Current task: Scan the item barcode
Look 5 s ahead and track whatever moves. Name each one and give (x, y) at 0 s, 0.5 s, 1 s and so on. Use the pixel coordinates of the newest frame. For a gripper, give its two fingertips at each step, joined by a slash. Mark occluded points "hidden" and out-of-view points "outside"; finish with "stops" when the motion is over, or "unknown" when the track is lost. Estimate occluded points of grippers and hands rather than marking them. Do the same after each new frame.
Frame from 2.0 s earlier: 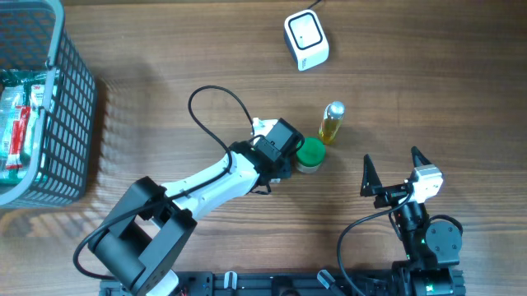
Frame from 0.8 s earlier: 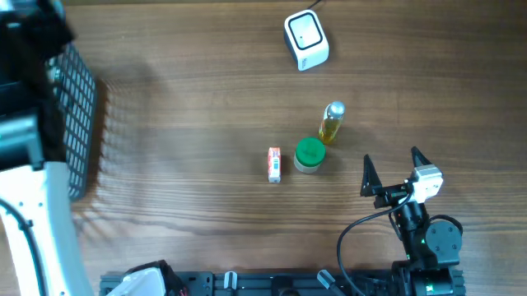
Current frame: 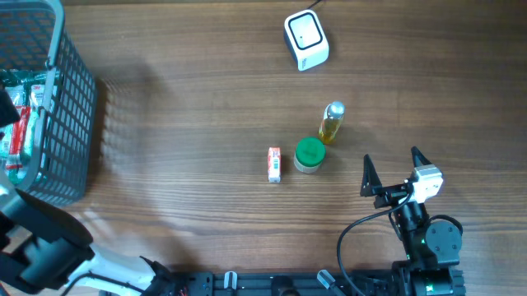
green 3M glove package: (23, 126) (23, 126) (23, 126) (23, 126) (23, 126) (23, 126) (22, 122) (8, 103) (31, 78) (111, 91) (211, 123)
red stick sachet: (17, 137) (17, 137) (17, 137) (17, 137) (17, 137) (19, 137) (18, 134) hidden (29, 80) (100, 98) (206, 125)
robot's left gripper: outside/(8, 109) outside/(42, 134) outside/(43, 133) (5, 132)/(47, 133) (10, 131)/(50, 131) (21, 132)/(47, 132) (28, 127)/(33, 127) outside outside (138, 72)/(143, 71) (213, 117)/(218, 116)

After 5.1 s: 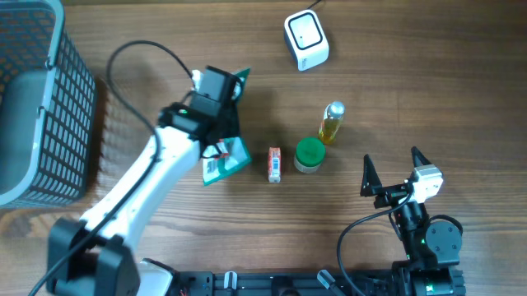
red stick sachet: (220, 129) (238, 142) (254, 156) (259, 156) stops
robot's left gripper: (218, 120)/(223, 119) (229, 133)/(243, 133) (217, 129)/(251, 134) (137, 100)/(178, 89) (124, 102)/(165, 89) stops

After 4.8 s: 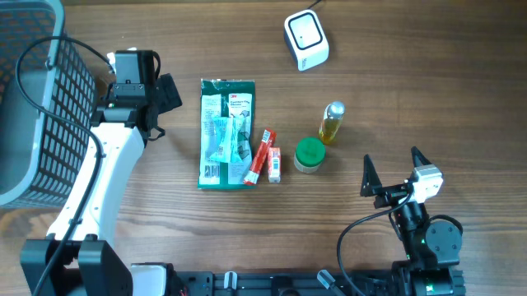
robot's right gripper: (367, 157)/(411, 149) (367, 157)/(411, 149) (366, 158)/(406, 151) (401, 141)/(450, 138) (382, 82)/(419, 89) (339, 94)/(375, 102) (319, 106)/(353, 113) (320, 113)/(347, 117) (325, 114)/(344, 116) (325, 114)/(348, 112) (326, 114)/(346, 117)

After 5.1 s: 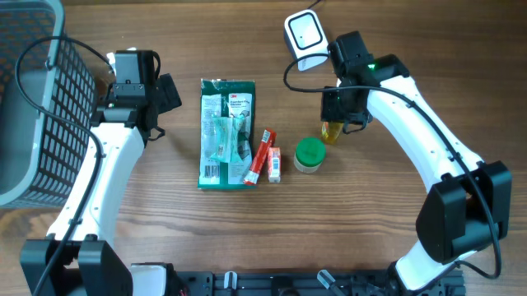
bottle of yellow liquid: (333, 123) (333, 122) (333, 122) (333, 122) (331, 114) (329, 104) (327, 94) (317, 95) (309, 99) (318, 101) (337, 78)
robot's right gripper: (328, 114)/(344, 116) (318, 115)/(353, 112) (319, 114)/(349, 114) (320, 115)/(348, 115) (323, 115)/(346, 116) (335, 113)/(351, 115) (346, 85)/(355, 89) (330, 91)/(333, 94) (330, 91)/(332, 94) (320, 100)/(327, 102) (356, 56)/(373, 56)

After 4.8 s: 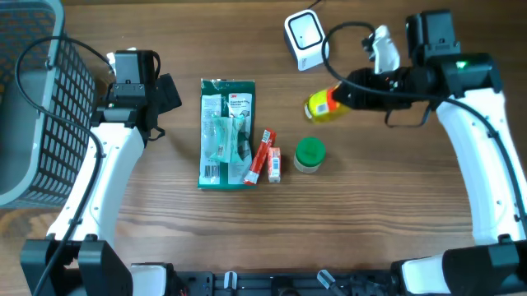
bottle of yellow liquid: (329, 103) (348, 40) hidden hidden (319, 18) (321, 24) (327, 36) (383, 64) (421, 103) (424, 115) (422, 114)
robot's right gripper: (337, 92)/(351, 93) (345, 36)/(363, 31) (313, 27)/(328, 18) (309, 28)/(322, 20) (302, 22)/(315, 14) (302, 25)/(315, 19) (310, 39)/(322, 31) (370, 53)/(389, 49) (424, 94)/(441, 98) (423, 100)/(440, 105) (416, 100)/(445, 109)

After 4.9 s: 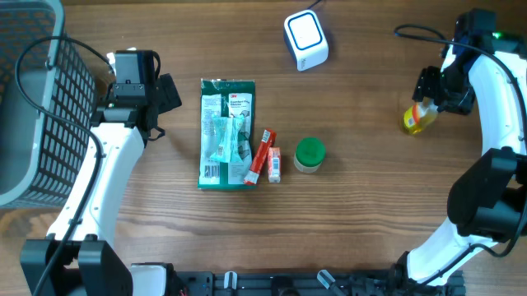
robot's right gripper: (417, 100)/(445, 109) (419, 89)/(449, 98) (424, 83)/(465, 89) (412, 108)/(438, 107) (414, 113)/(433, 115) (400, 116)/(440, 124) (398, 89)/(437, 103) (330, 111)/(364, 115) (291, 146)/(325, 141) (292, 147)/(326, 142) (294, 151)/(324, 147)

